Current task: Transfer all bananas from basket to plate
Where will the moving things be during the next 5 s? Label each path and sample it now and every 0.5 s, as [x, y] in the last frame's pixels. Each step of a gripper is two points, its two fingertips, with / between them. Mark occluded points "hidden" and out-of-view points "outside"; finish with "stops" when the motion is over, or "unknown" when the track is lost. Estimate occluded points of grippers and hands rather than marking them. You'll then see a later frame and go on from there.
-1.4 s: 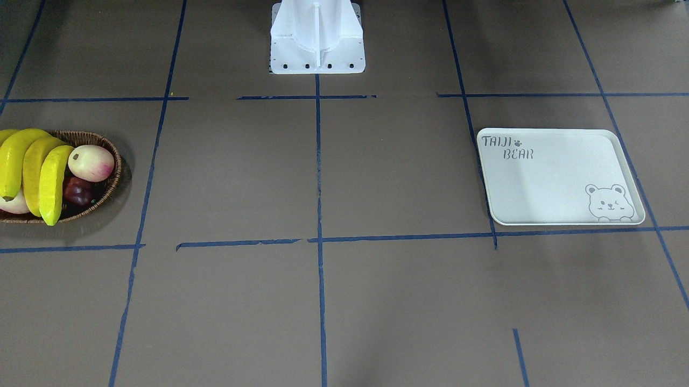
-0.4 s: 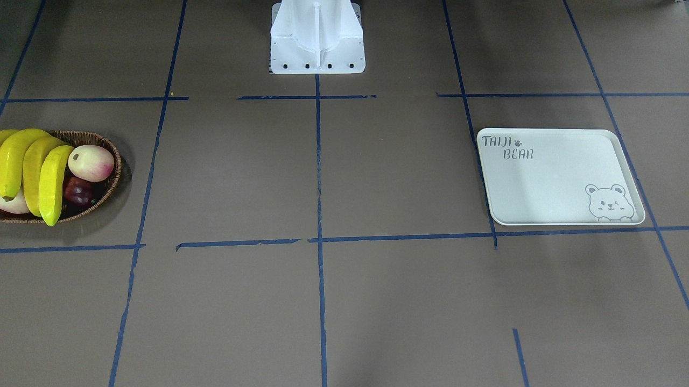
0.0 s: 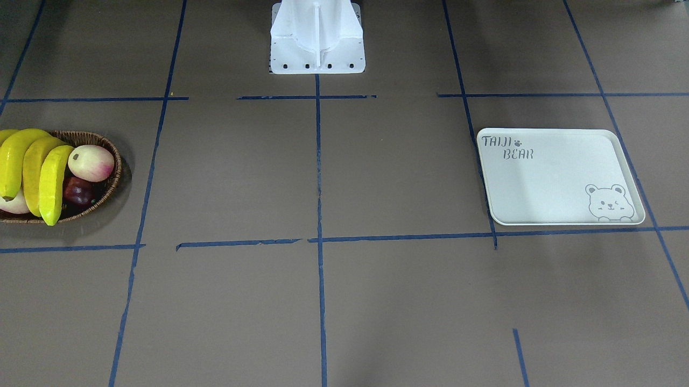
robot's right gripper: outside outside outside outside outside outside outside outside outside outside [2, 142]/outside

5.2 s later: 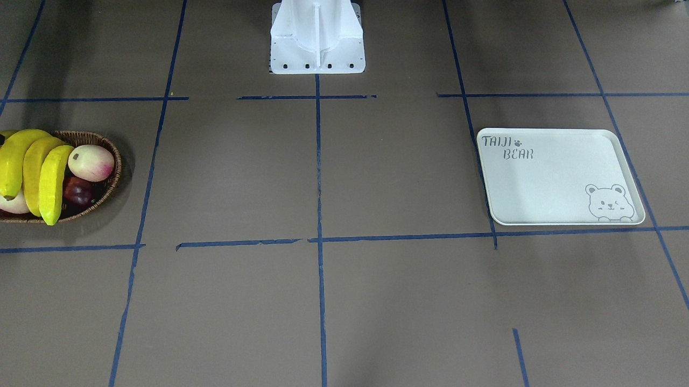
yellow banana: [3, 137] [3, 137] [3, 137] hidden hidden hidden hidden hidden [129, 140] [192, 126] [256, 112]
robot's left gripper: outside outside outside outside outside outside outside outside outside/[667, 155] [578, 177]/[553, 174] [466, 167]/[444, 162]
robot's right gripper: [4, 142]/outside [5, 142]/outside [2, 144]/outside [2, 145]/outside outside outside outside outside [142, 120]/[126, 127] [279, 101]/[264, 108] [322, 83]/[306, 89]

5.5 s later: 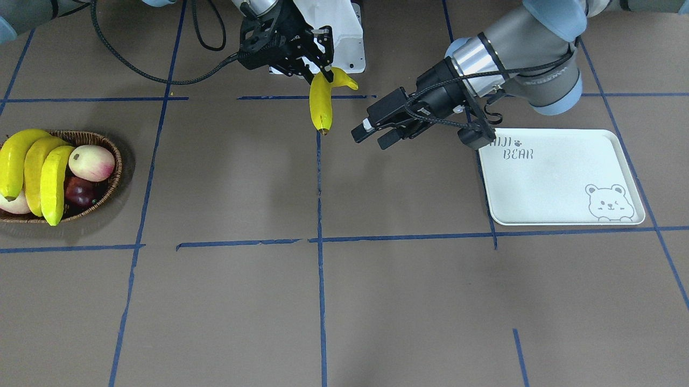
yellow banana: [323, 98] [326, 96] [326, 97] [325, 99] [335, 109] [352, 124] [368, 139] [445, 148] [541, 154] [592, 160] [596, 167]
robot's left gripper: [378, 146]/[355, 139] [350, 133]/[324, 123] [337, 122]/[310, 108] [334, 119]/[310, 106] [322, 113]/[312, 107] [326, 115]/[316, 110] [361, 154]/[351, 153] [474, 189]/[465, 191] [575, 183]/[565, 185] [599, 173]/[589, 175] [607, 178]/[597, 180]
robot's right gripper: [333, 79]/[318, 83] [335, 76]/[320, 82] [335, 76]/[321, 81] [335, 77]/[320, 83] [335, 77]/[318, 84] [341, 67]/[303, 82] [326, 45]/[287, 64] [284, 72]/[244, 85] [231, 107]/[187, 118] [217, 114]/[172, 125] [216, 114]/[172, 125]

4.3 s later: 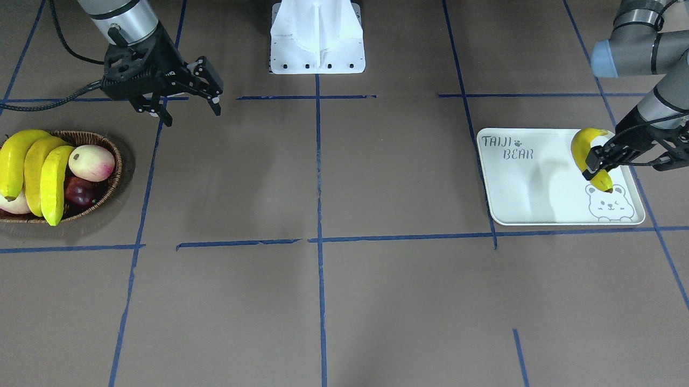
yellow banana: [590, 157] [594, 164] [598, 170] [602, 177] stops
robot's left gripper: [594, 176]/[583, 178] [603, 175]/[593, 177] [610, 179]/[599, 181] [623, 173]/[593, 180] [621, 167]/[590, 172] [610, 163]/[580, 167] [598, 161]/[570, 167] stops
robot's right gripper: [219, 113]/[174, 124] [217, 114]/[172, 125] [215, 115]/[170, 125] [197, 117]/[151, 126] [165, 122]/[116, 131] [85, 113]/[33, 124] [35, 107]/outside [30, 125]/outside [30, 131]/outside [40, 136]/[5, 146] [39, 139]/[10, 147]

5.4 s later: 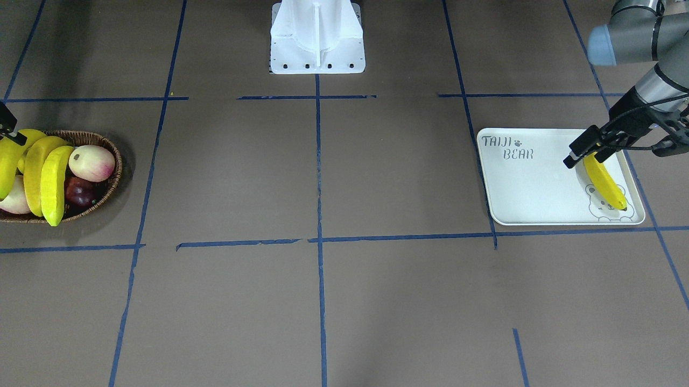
yellow banana: [10, 159] [8, 138] [6, 116] [54, 114] [161, 136] [238, 127] [302, 108] [307, 105] [311, 104] [314, 104] [317, 104]
robot's left gripper: [595, 161]/[567, 166] [594, 160]/[566, 165] [593, 158]/[565, 163] [583, 156]/[555, 161] [553, 160]/[527, 165] [480, 150]/[454, 152] [391, 117]/[366, 109] [336, 118]/[309, 108] [316, 120]/[291, 110] [306, 117]/[294, 112] [311, 119]/[300, 115]
robot's right gripper: [25, 143]/[11, 147] [2, 134]/outside outside outside [157, 126]/[143, 134] [289, 97]/[275, 105] [311, 88]/[297, 97] [317, 81]/[304, 91] [320, 76]/[306, 86] [320, 77]/[306, 86] [323, 63]/[291, 87]

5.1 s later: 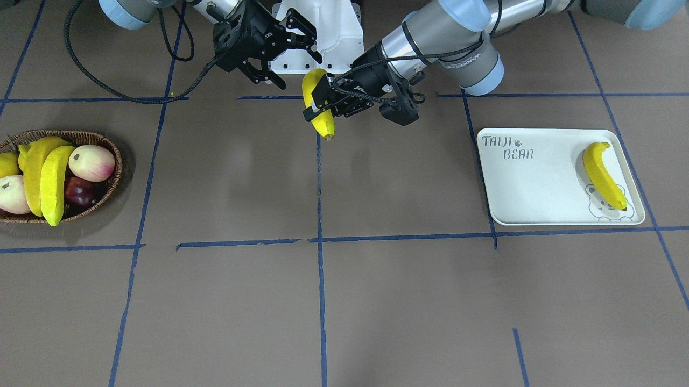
yellow banana: [318, 104] [423, 122] [528, 139] [565, 149] [576, 156] [580, 170] [580, 181] stops
robot's left gripper: [316, 122]/[305, 118] [409, 153]/[399, 153] [538, 164]/[528, 163] [576, 167]/[564, 170] [581, 174]/[569, 179] [595, 181]/[573, 188] [594, 175]/[561, 184] [572, 167]/[541, 176] [549, 169]/[519, 178] [543, 170]/[513, 179] [540, 171]/[510, 179]
robot's right gripper: [322, 62]/[288, 86] [278, 83]/[238, 99] [202, 113]/[154, 126] [146, 125]/[95, 138] [132, 128]/[81, 140] [126, 128]/[74, 140] [99, 132]/[46, 144] [34, 121]/outside [34, 127]/outside [51, 131]/[7, 138] [54, 138]/[10, 145]

